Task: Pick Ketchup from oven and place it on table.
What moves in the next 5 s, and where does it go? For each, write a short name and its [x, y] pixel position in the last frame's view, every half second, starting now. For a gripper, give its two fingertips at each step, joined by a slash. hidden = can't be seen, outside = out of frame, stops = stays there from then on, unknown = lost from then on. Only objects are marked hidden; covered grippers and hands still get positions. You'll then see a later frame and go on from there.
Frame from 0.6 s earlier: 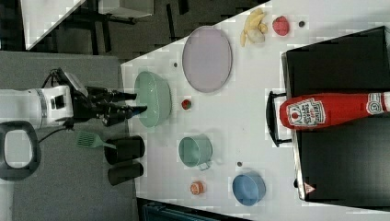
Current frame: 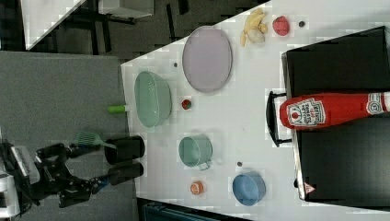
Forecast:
red plush ketchup bottle: [334, 110] [334, 110] [334, 110] [333, 111] [329, 114] [334, 113] [339, 112] [293, 109] [232, 105] [170, 101] [201, 111]
black robot gripper: [100, 147]/[112, 178] [163, 130]/[177, 165] [226, 113]/[242, 153] [278, 98]/[294, 140] [300, 90]/[309, 129] [304, 95]/[311, 127] [309, 100]/[313, 124] [267, 102]/[273, 122] [211, 104]/[219, 121] [155, 106]/[165, 119] [186, 116]/[196, 127]

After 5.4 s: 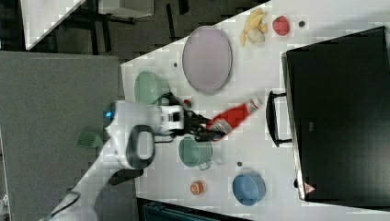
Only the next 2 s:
red plush ketchup bottle: [232, 119] [246, 126] [249, 129] stops
black robot gripper: [217, 123]/[226, 134] [224, 122]/[237, 137] [215, 122]/[226, 140] [152, 106]/[169, 128] [99, 92]/[122, 117]

